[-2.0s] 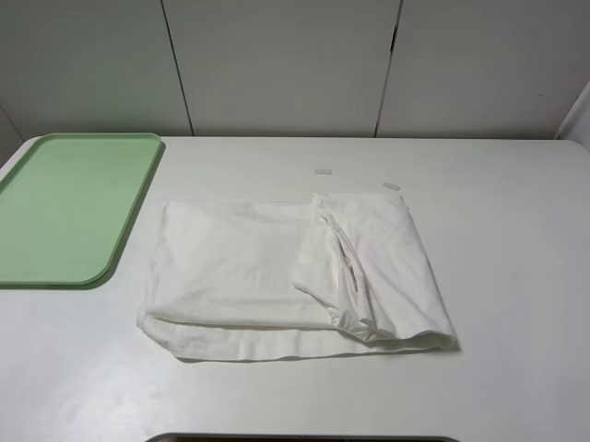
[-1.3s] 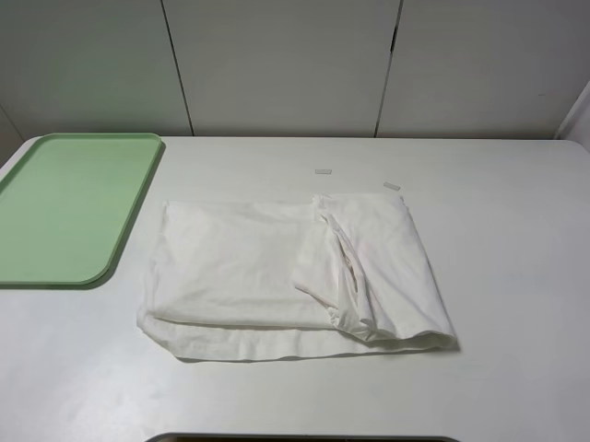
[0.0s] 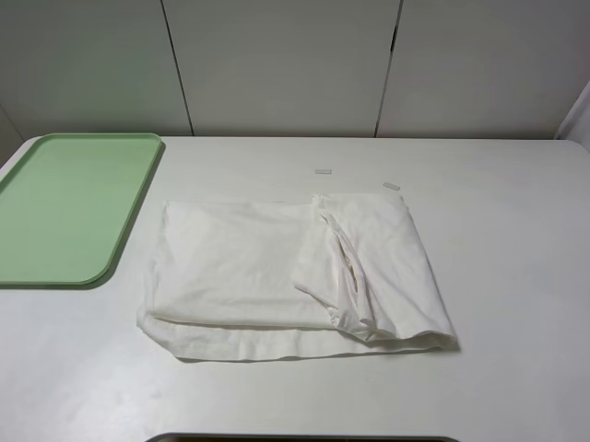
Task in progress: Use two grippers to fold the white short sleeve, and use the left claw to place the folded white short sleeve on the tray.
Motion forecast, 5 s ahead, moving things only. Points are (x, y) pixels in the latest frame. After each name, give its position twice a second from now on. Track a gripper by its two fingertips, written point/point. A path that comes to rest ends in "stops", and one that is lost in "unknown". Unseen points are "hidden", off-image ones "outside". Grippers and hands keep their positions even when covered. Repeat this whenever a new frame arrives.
left gripper: outside outside outside outside outside outside outside (67, 213)/(21, 237) (148, 234)/(91, 257) (163, 264)/(108, 284) (172, 268)/(121, 288)

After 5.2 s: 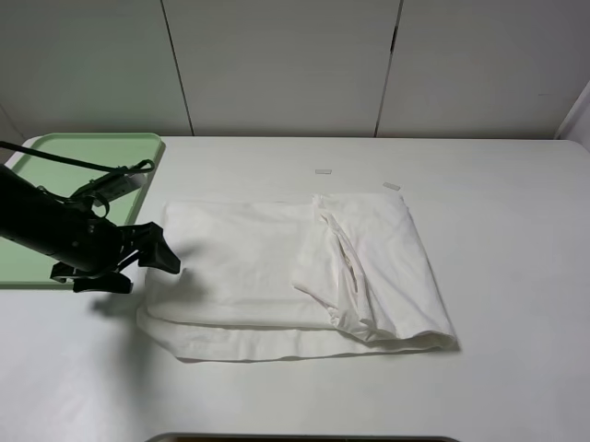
white short-sleeve shirt: (295, 278) (295, 278) (278, 279) (220, 284) (191, 287) (212, 288) (238, 289) (259, 286) (268, 282) (273, 281) (276, 284)
left gripper: (179, 267)/(131, 286) (188, 277)/(170, 283) (170, 270)/(162, 272) (109, 258)/(104, 260) (100, 244)/(96, 246) (160, 242)/(156, 244) (226, 251)/(222, 253) (264, 247)/(259, 250) (276, 228)/(270, 232) (287, 223)/(281, 226) (317, 239)/(312, 241)

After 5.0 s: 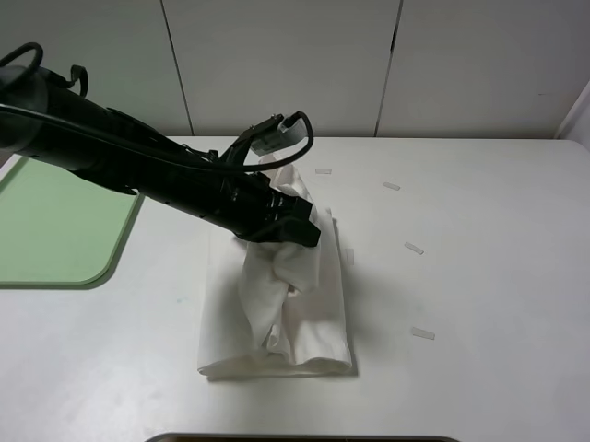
left gripper: (317, 239)/(312, 241) (374, 241)/(325, 244) (389, 235)/(331, 235) (368, 240)/(333, 243) (333, 273)/(322, 275) (374, 292)/(367, 296) (349, 231)/(343, 236) (293, 224)/(288, 229) (262, 229)/(257, 235) (276, 161)/(271, 169) (296, 178)/(291, 186)

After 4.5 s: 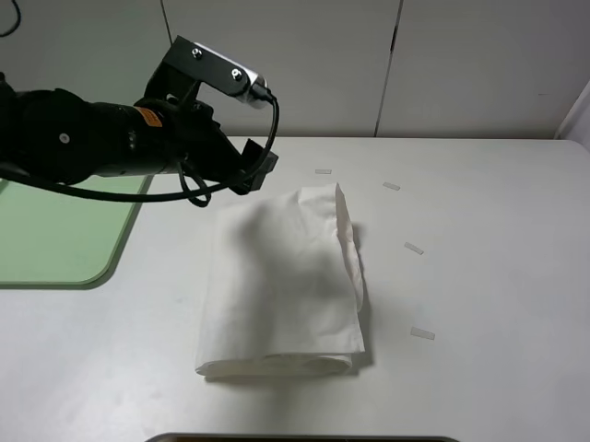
left gripper: (277, 158)/(272, 167) (296, 179)/(292, 187) (304, 206)/(300, 214) (312, 234)/(309, 241) (301, 196)/(297, 204) (239, 192)/(235, 201) (186, 254)/(182, 262) (197, 273)/(173, 282) (224, 245)/(176, 260) (230, 256)/(196, 267) (236, 267)/(215, 275)

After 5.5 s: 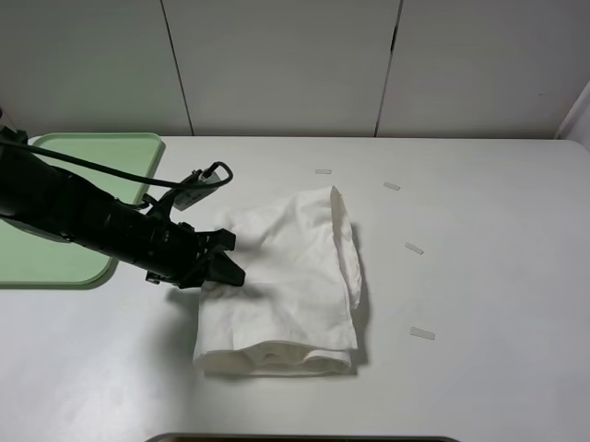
white short-sleeve shirt: (278, 286) (209, 255) (113, 220) (80, 198) (65, 200) (56, 202) (54, 208) stops
left gripper: (242, 279)/(236, 283) (183, 242)/(178, 246) (90, 226)/(85, 230) (68, 215)/(63, 219) (49, 216)/(44, 220) (35, 207)/(29, 214) (15, 136)/(6, 162) outside outside outside outside

